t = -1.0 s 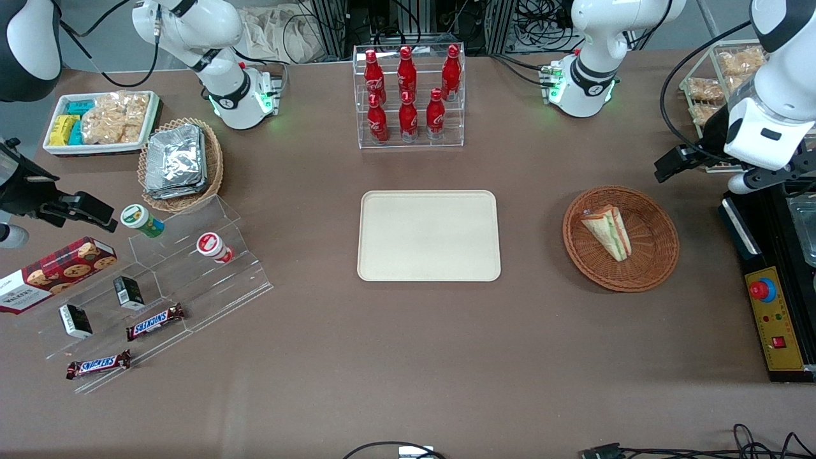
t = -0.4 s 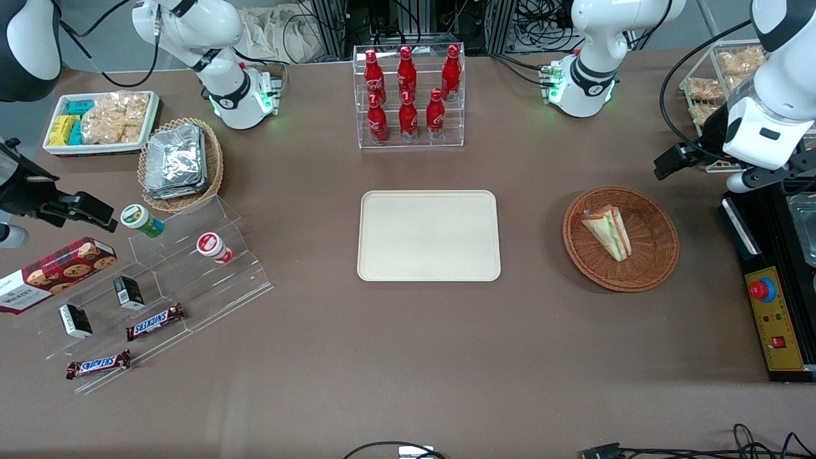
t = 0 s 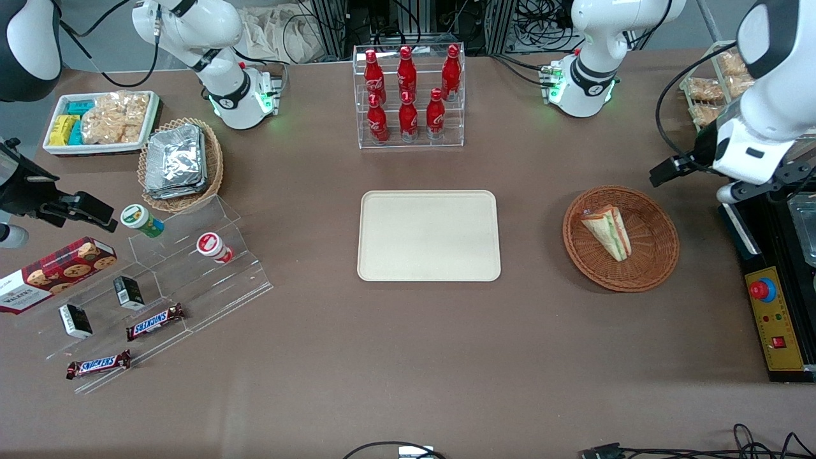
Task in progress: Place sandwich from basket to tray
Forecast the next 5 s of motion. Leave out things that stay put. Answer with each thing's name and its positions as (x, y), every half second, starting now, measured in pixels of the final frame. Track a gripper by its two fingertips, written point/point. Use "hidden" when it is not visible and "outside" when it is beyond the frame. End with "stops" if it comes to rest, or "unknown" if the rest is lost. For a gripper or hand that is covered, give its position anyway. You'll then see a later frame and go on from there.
wrapped triangular sandwich: (608, 232) (608, 232) (608, 232) (608, 232) (613, 228) (654, 199) (661, 188) (596, 208) (506, 211) (475, 226) (471, 236)
gripper: (654, 183)/(695, 168) (626, 205)/(661, 192) (604, 227)/(635, 215) (596, 231)/(624, 220) (601, 229)/(613, 225) (634, 199)/(642, 197) (679, 173)/(687, 170) (578, 196)/(587, 195) (485, 181)/(493, 181) (464, 204)/(470, 204) (465, 220)/(471, 221)

